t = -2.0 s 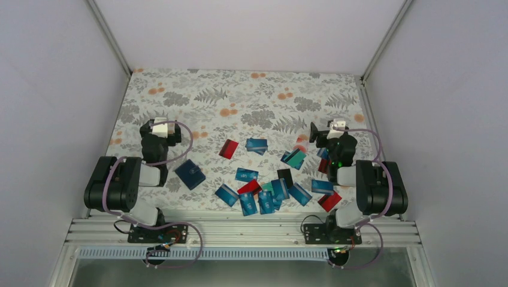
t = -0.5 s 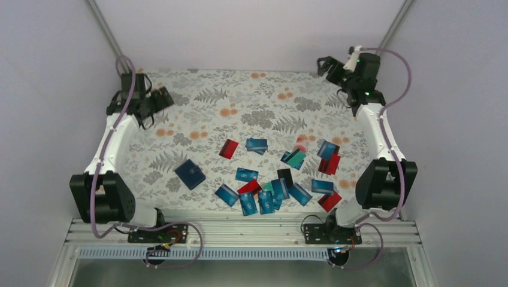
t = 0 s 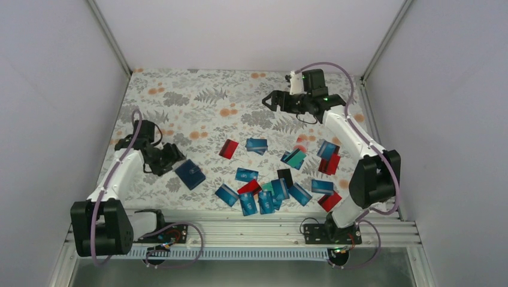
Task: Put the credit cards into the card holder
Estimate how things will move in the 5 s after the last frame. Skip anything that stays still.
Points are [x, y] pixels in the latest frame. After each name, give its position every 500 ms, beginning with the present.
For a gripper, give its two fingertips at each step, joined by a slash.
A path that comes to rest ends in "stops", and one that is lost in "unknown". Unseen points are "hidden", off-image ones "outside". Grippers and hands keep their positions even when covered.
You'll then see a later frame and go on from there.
dark blue card holder: [190, 174] [190, 174] [194, 170] [200, 136] [225, 102] [246, 91] [253, 93] [253, 92] [251, 90] [247, 90] [241, 91]
robot's left gripper: [172, 168]/[184, 158] [180, 180]/[188, 173] [186, 175]/[187, 174] [189, 141]/[190, 140] [218, 97]/[219, 97] [238, 92]/[239, 92] [245, 95]/[245, 95] [234, 93]/[245, 95] [238, 96]/[241, 97] [243, 96]/[243, 96] [239, 97]/[240, 97]
robot's right gripper: [262, 101]/[280, 104] [258, 106]/[275, 109] [258, 108]/[274, 110] [249, 100]/[263, 102] [249, 92]/[262, 93] [255, 88]/[262, 90] [255, 89]/[257, 90] [255, 86]/[255, 87] [251, 84]/[251, 84] [248, 76]/[252, 79] [244, 82]/[256, 84]

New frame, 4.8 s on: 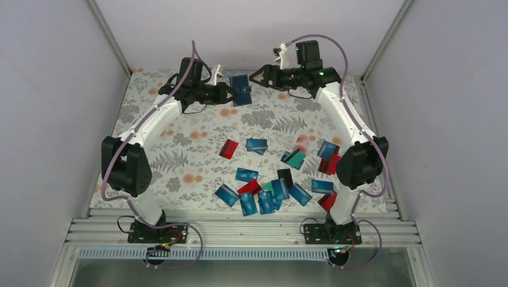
dark blue card holder: [240, 90] [244, 91] [242, 93] [242, 90] [242, 98] [242, 100] [242, 102] [242, 103] [234, 115] [229, 124] [229, 125]
robot's left gripper: [238, 96]/[238, 96] [241, 97]/[242, 97] [240, 98]/[241, 98] [239, 92]/[240, 92] [239, 104]/[240, 104] [239, 106]/[240, 106] [240, 107]/[240, 107] [241, 106]/[242, 106] [214, 115]/[230, 112] [215, 127]/[234, 125] [221, 120]/[238, 121]
robot's right gripper: [250, 79]/[261, 82] [242, 91]/[253, 92] [248, 93]/[258, 94] [276, 92]/[285, 95] [247, 91]/[258, 91] [250, 100]/[254, 100] [251, 106]/[255, 106] [252, 107]/[253, 107] [241, 122]/[242, 122] [239, 128]/[240, 128] [241, 128]/[241, 128]

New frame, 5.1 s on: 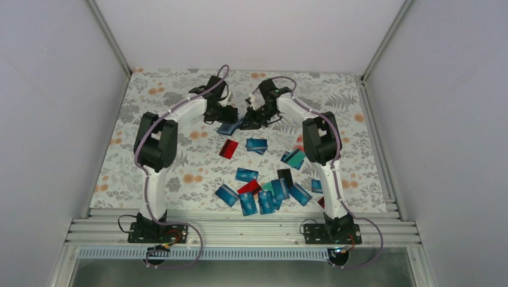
robot's left gripper: [220, 119]/[237, 121] [215, 113]/[229, 116] [204, 118]/[215, 119] [202, 125]/[211, 125] [205, 121]/[216, 120] [219, 131]/[230, 132] [245, 170]/[253, 175] [244, 186]/[252, 191] [243, 192]/[251, 197] stops
robot's right gripper: [241, 128]/[242, 129] [243, 128]/[244, 128] [247, 127]/[248, 127] [249, 125]/[251, 126] [250, 120]/[259, 122] [261, 137]/[275, 141] [264, 184]/[276, 191] [260, 197]/[272, 205] [254, 187]/[268, 192] [255, 178]/[270, 181] [259, 180]/[274, 188]

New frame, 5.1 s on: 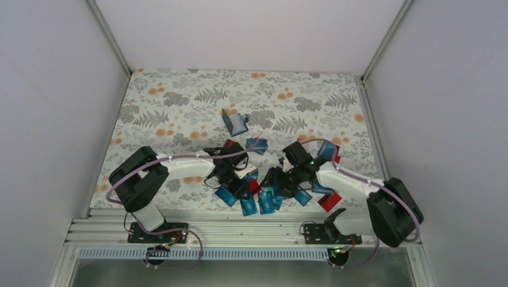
blue credit card: [248, 204] [249, 206] [249, 207] [249, 208] [249, 209] [248, 208] [246, 207] [249, 187] [254, 158] [258, 135] [256, 131]
robot's left gripper: [242, 193]/[249, 199] [244, 195]/[251, 200] [245, 196]/[252, 201] [246, 196]/[252, 201] [247, 197]/[252, 202] [248, 198]/[253, 203] [248, 197]/[253, 202] [231, 160]/[241, 164] [226, 130]/[238, 132] [227, 116]/[244, 116] [228, 121]/[236, 121]
robot's right gripper: [260, 185]/[275, 193] [252, 205]/[265, 214] [247, 208]/[260, 217] [250, 210]/[262, 218] [245, 211]/[256, 217] [247, 213]/[253, 216] [246, 214]/[247, 214] [248, 189]/[249, 190] [260, 144]/[261, 145] [263, 135]/[264, 135] [263, 130]/[264, 131]

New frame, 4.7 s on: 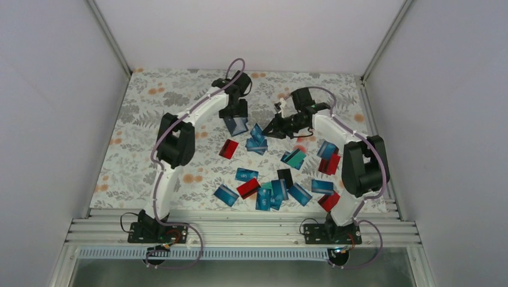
dark blue card holder: [235, 124] [235, 129] [231, 140] [229, 143] stops
blue credit card: [257, 133] [255, 131] [251, 134] [245, 122] [243, 99] [241, 84] [239, 82] [238, 82] [232, 94] [224, 116] [222, 122]
robot's left gripper: [227, 116]/[243, 115] [226, 129]/[227, 129] [221, 141]/[224, 141] [217, 126]/[232, 121] [226, 104]/[234, 96] [231, 95]/[234, 88] [235, 90]/[235, 85] [236, 86]/[236, 85] [229, 85]/[230, 85] [222, 118]/[222, 118] [221, 124]/[221, 124]
robot's right gripper: [263, 133]/[264, 134] [262, 130]/[263, 130] [256, 137]/[256, 138] [252, 128]/[253, 129] [252, 93]/[252, 94] [251, 83]/[251, 84] [249, 81]/[249, 82] [247, 85]/[247, 86] [247, 93]/[253, 101] [234, 136]/[248, 136] [236, 142]/[247, 141]

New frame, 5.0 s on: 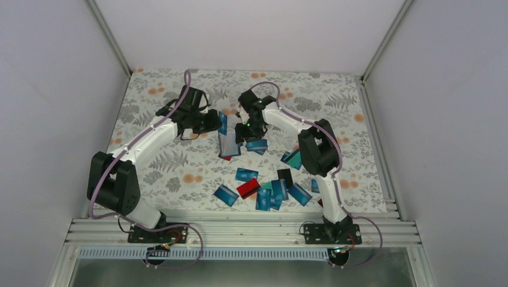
blue credit card: [222, 123] [227, 127] [231, 128] [231, 134] [227, 137] [223, 138] [219, 142] [220, 141] [221, 139] [222, 141] [221, 143]
robot's left gripper: [221, 124]/[221, 124] [226, 128]/[226, 128] [231, 127]/[232, 127] [228, 135]/[229, 135] [230, 136]/[231, 136] [219, 136]/[219, 136] [218, 138]/[218, 138] [219, 140]/[219, 140] [220, 140]/[220, 140] [222, 142]/[222, 142] [221, 146]/[221, 146]
robot's right gripper: [237, 142]/[247, 141] [240, 143]/[242, 143] [242, 134]/[243, 134] [242, 136]/[243, 136] [242, 136]/[243, 136] [243, 136]/[244, 136] [248, 144]/[249, 144] [250, 146]/[251, 146] stops

